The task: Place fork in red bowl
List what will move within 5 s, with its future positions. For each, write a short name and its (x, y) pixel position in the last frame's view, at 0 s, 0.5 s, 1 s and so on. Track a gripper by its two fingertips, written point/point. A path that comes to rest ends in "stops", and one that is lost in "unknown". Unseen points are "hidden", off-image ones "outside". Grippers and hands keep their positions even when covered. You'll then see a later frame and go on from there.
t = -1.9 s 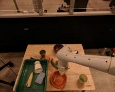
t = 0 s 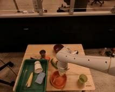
clear plastic fork: (57, 78) (57, 78) (57, 79) (56, 79) (56, 79) (55, 79) (55, 80) (55, 80) stops
robot's right gripper: (61, 76)/(59, 74) (61, 76)/(59, 74) (60, 75)/(59, 75) (59, 75)/(59, 75) (59, 76)/(59, 76) (58, 76)/(57, 76) (57, 77)/(57, 76) (58, 77)/(57, 76) (58, 77)/(58, 76) (59, 77)/(58, 76) (61, 79)/(55, 74)

